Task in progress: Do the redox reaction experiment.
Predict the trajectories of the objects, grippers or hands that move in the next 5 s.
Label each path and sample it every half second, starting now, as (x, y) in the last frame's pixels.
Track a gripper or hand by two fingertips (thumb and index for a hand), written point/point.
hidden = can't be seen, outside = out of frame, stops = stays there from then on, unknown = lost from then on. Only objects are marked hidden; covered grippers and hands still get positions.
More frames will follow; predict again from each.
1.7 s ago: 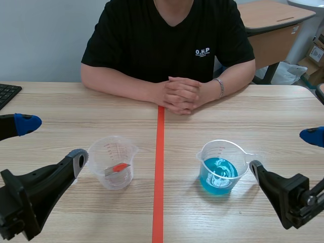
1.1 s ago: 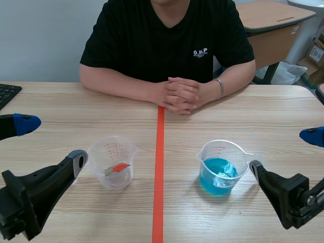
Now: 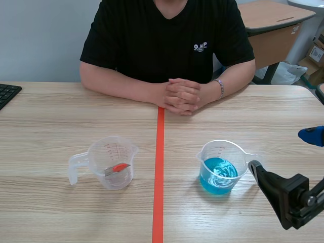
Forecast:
metal plate with red clip: (117, 170) (117, 170) (117, 170) (117, 170) (117, 170) (117, 170) (118, 161) (118, 146) (123, 114) (137, 87) (175, 81)
hand on the left: (181, 80)/(199, 92) outside outside outside outside (144, 24)/(150, 33) outside outside outside (178, 77)/(194, 87) (178, 77)/(193, 87)
hand on the right: (169, 79)/(167, 87) outside outside outside outside (197, 54)/(198, 62) (191, 57)/(187, 68) (179, 62)/(168, 78) (176, 74)/(162, 80) (178, 76)/(161, 80) (179, 76)/(161, 80)
robot's right gripper: (254, 166)/(299, 137) (228, 172)/(265, 128) (171, 175)/(197, 116) (126, 207)/(141, 138) (109, 192)/(121, 135) (114, 166)/(122, 136) (120, 142)/(121, 140) (112, 131)/(112, 129) (113, 86)/(114, 84) (130, 32)/(131, 30) (184, 19)/(185, 18)

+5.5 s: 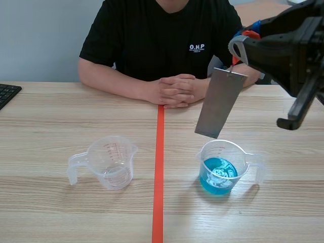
metal plate with red clip: (221, 99) (245, 106) (249, 110) stops
robot's left gripper: outside outside outside outside outside (39, 173)/(39, 173) (116, 151)/(116, 151) (169, 141)/(169, 141) (197, 142)/(197, 142) (206, 133)/(206, 133) (208, 135)/(208, 135)
robot's right gripper: (235, 48)/(236, 46) (272, 57)/(273, 55) (273, 58)/(275, 56) (272, 61)/(273, 59) stops

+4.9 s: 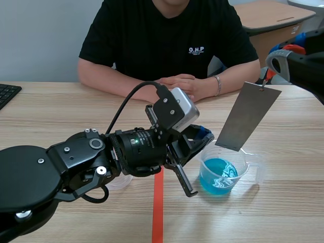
metal plate with red clip: (248, 111) (248, 111) (248, 111) (248, 111) (248, 111) (248, 111) (244, 117) (240, 128) (236, 138) (230, 150) (230, 152)
robot's left gripper: (208, 133)/(208, 133) (207, 138)/(207, 138) (207, 138)/(207, 138) (205, 138)/(205, 138) (141, 140)/(141, 140) (36, 176)/(36, 176) outside outside stops
robot's right gripper: (272, 62)/(274, 61) (272, 62)/(274, 61) (272, 62)/(274, 61) (272, 62)/(274, 60) (272, 62)/(274, 60) (272, 62)/(274, 60) (272, 63)/(273, 61) (260, 82)/(260, 80) (248, 100)/(249, 98) (240, 118)/(241, 117) (238, 123)/(239, 121)

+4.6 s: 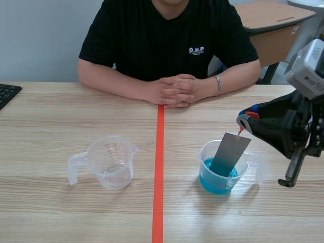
metal plate with red clip: (229, 152) (230, 152) (230, 152) (231, 148) (232, 144) (233, 138) (238, 125) (243, 114) stops
robot's left gripper: outside outside outside outside outside outside outside outside outside (27, 186)/(27, 186) (108, 148)/(108, 148)
robot's right gripper: (240, 122)/(241, 121) (238, 123)/(239, 121) (238, 123)/(239, 121) (238, 123)/(239, 121) (238, 123)/(239, 121) (251, 100)/(252, 99) (262, 71)/(264, 69) (264, 64)/(265, 63) stops

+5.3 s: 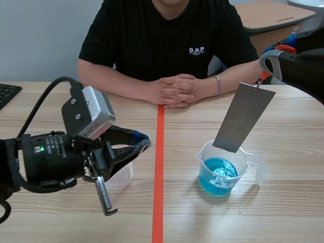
metal plate with red clip: (244, 112) (244, 112) (244, 112) (244, 112) (244, 112) (244, 112) (244, 112) (244, 113) (246, 114) (247, 120) (237, 136)
robot's left gripper: (144, 139)/(144, 139) (178, 138)/(178, 138) (194, 140)/(194, 140) (205, 140)/(205, 140) (202, 143)/(202, 143) (202, 140)/(202, 140) (202, 140)/(202, 140) (187, 146)/(187, 146) (108, 153)/(108, 153) (24, 210)/(24, 210) outside
robot's right gripper: (266, 63)/(267, 61) (266, 63)/(267, 61) (266, 63)/(267, 61) (266, 63)/(267, 61) (266, 63)/(267, 61) (266, 63)/(267, 61) (266, 63)/(267, 61) (266, 63)/(267, 61) (266, 64)/(267, 62) (266, 76)/(267, 75) (256, 98)/(257, 97)

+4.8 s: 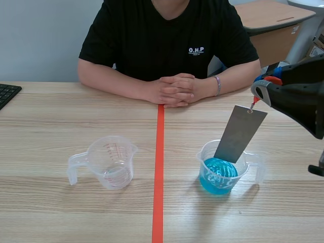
metal plate with red clip: (240, 130) (231, 146) (226, 152) (226, 151) (226, 151) (226, 151) (228, 147) (233, 137) (238, 126) (241, 115) (248, 107)
hand on the left: (178, 76)/(193, 87) (181, 77)/(195, 89) (183, 75)/(196, 90) (182, 74)/(195, 89) (181, 74)/(194, 88) (180, 74)/(193, 88) (179, 73)/(193, 88) (176, 72)/(193, 88) (174, 70)/(193, 88) stops
hand on the right: (178, 75)/(160, 79) (178, 77)/(162, 79) (175, 77)/(163, 78) (172, 75)/(162, 77) (171, 74)/(161, 77) (170, 75)/(161, 77) (170, 74)/(161, 78) (171, 71)/(162, 78) (172, 68)/(162, 78) stops
robot's right gripper: (257, 90)/(258, 88) (244, 115)/(244, 113) (232, 123)/(233, 122) (232, 123)/(233, 122) (232, 123)/(233, 122) (232, 123)/(233, 122) (232, 123)/(233, 121) (248, 113)/(249, 111) (256, 91)/(257, 89) (255, 67)/(256, 66) (270, 54)/(271, 52)

